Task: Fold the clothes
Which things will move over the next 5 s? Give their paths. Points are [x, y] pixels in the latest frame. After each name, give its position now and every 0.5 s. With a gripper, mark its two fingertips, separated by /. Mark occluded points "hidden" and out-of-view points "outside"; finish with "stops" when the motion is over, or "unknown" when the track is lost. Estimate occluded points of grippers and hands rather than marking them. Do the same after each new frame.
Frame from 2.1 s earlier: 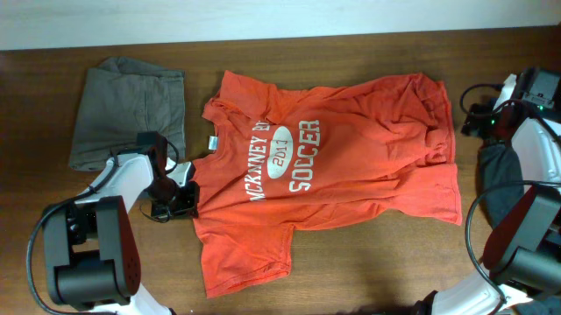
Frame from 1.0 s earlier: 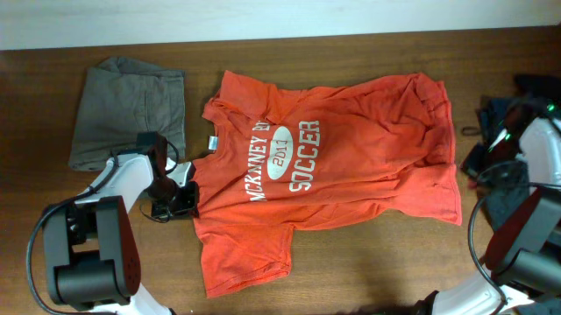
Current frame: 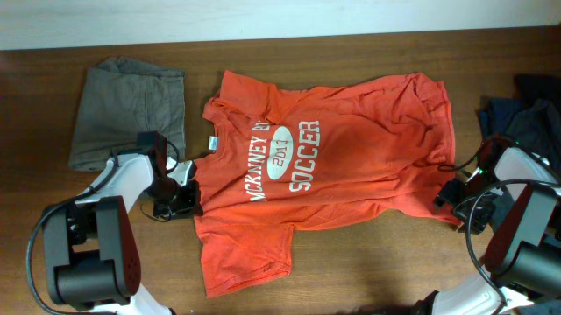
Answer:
robot's left gripper: [198, 215]/[203, 214] [198, 215]/[203, 214] [193, 225]/[205, 221] [214, 241]/[235, 237] [221, 256]/[241, 248] [225, 251]/[225, 251] [180, 222]/[180, 222] stops
robot's right gripper: [435, 213]/[459, 230] [482, 202]/[482, 202] [489, 187]/[490, 188] [476, 182]/[495, 195] [476, 182]/[494, 196] [475, 182]/[493, 195] [450, 195]/[472, 213] [431, 205]/[434, 208] [444, 161]/[451, 166] [432, 168]/[446, 175] [425, 169]/[431, 171]

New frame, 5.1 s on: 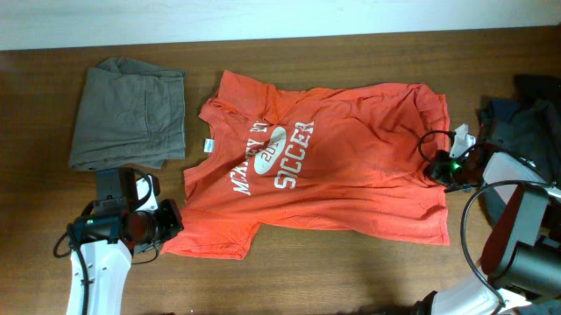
orange soccer T-shirt: [315, 166] [315, 164] [315, 163] [315, 164] [314, 164] [314, 162] [310, 148] [302, 126] [296, 130] [305, 162] [297, 135]
robot's left gripper: [178, 224]/[178, 224] [178, 224]/[178, 224] [178, 224]/[178, 224] [178, 224]/[178, 224] [178, 224]/[178, 224] [178, 224]/[178, 224] [180, 224]/[180, 224] [158, 140]/[158, 140] [53, 60]/[53, 60] [60, 67]/[60, 67] [73, 50]/[73, 50]
robot's right gripper: [425, 172]/[429, 173] [455, 140]/[455, 140] [458, 143]/[462, 145] [440, 198]/[453, 209] [425, 216]/[438, 228] [449, 192]/[450, 192] [438, 175]/[438, 175] [490, 95]/[490, 95] outside outside outside

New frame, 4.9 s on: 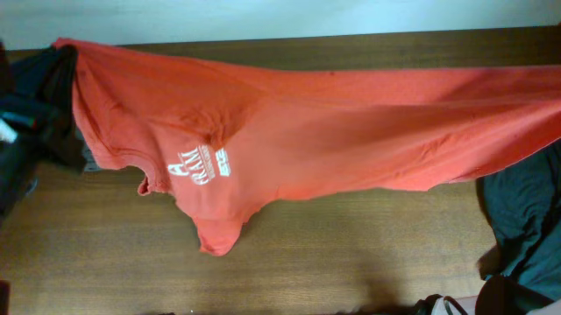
orange soccer T-shirt: [296, 132] [302, 145] [318, 155] [310, 140] [305, 150] [305, 150] [305, 150] [305, 150] [316, 164] stops
robot's left gripper: [71, 53]/[71, 53] [45, 112]/[45, 112] [105, 5]/[105, 5] [193, 18]/[214, 20] [98, 22]/[140, 22] [120, 133]/[161, 126] [166, 222]/[198, 209] [191, 229]/[194, 227] [196, 248]/[196, 248] [192, 243]/[192, 243] [192, 243]/[192, 243]
robot's right gripper: outside outside outside [435, 37]/[455, 47] [528, 55]/[559, 73] [481, 92]/[518, 113] [421, 179]/[449, 199] [426, 209]/[426, 210] [465, 211]/[466, 211] [454, 203]/[476, 221] [434, 232]/[454, 250]

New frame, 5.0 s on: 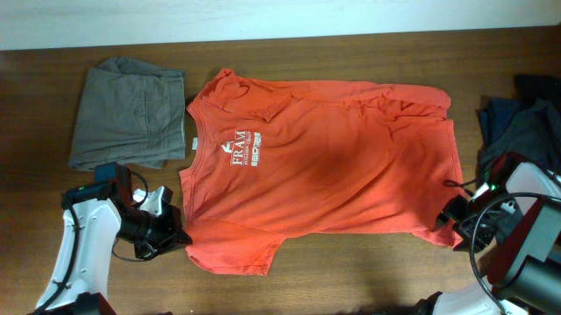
orange soccer T-shirt: [316, 166] [318, 167] [321, 164] [323, 156] [325, 145] stops
robot's left gripper: [192, 243]/[192, 243] [191, 243]/[191, 243] [193, 245]/[193, 245] [188, 211]/[188, 211] [199, 178]/[199, 178] [201, 160]/[201, 160] [204, 158]/[204, 158] [197, 159]/[197, 159] [186, 168]/[202, 164] [205, 93]/[226, 96] [218, 96]/[235, 96]
robot's right gripper: [434, 231]/[455, 249] [455, 248]/[456, 249] [490, 220]/[490, 221] [494, 190]/[494, 190] [490, 163]/[490, 163] [489, 159]/[490, 159] [485, 162]/[485, 162] [465, 155]/[480, 173] [456, 177]/[470, 192] [458, 114]/[480, 129] [444, 117]/[466, 131]

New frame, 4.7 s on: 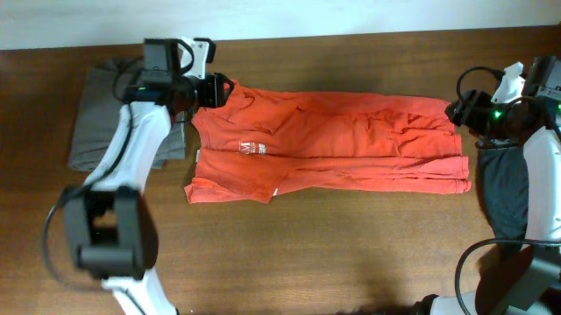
orange soccer T-shirt: [324, 144] [324, 144] [324, 144] [325, 145] [325, 147] [325, 150] [324, 155] stops
robot's left gripper: [214, 82]/[233, 84] [219, 93]/[232, 94] [227, 103]/[228, 103] [221, 77]/[221, 77] [219, 108]/[219, 108] [215, 114]/[215, 114] [205, 125]/[205, 125] [185, 137]/[187, 136] [186, 140]/[191, 140] [178, 136]/[199, 135] [177, 134]/[201, 133]
robot's right gripper: [446, 110]/[469, 123] [444, 119]/[466, 133] [444, 119]/[466, 133] [445, 101]/[467, 114] [434, 102]/[451, 113] [441, 107]/[441, 107] [447, 112]/[447, 112] [467, 134]/[467, 134] [466, 143]/[466, 143] [464, 141]/[494, 157] [445, 152]/[469, 162]

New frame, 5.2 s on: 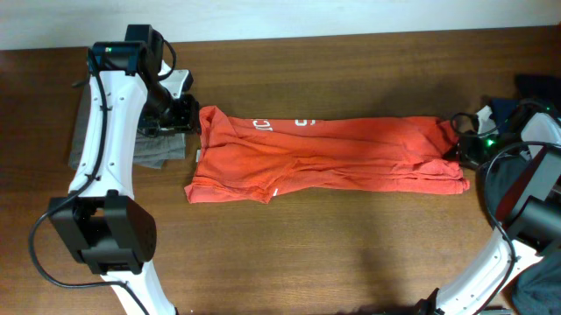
orange soccer T-shirt: [323, 156] [338, 156] [313, 157] [297, 157] stops
robot's right gripper: [443, 158]/[450, 161] [473, 134]/[473, 134] [376, 128]/[376, 128] [304, 154]/[318, 149] [387, 151]/[405, 153] [384, 164]/[389, 165] [388, 158]/[392, 158] [345, 150]/[346, 150] [311, 149]/[322, 145] [339, 145]/[351, 145] [340, 152]/[348, 151]

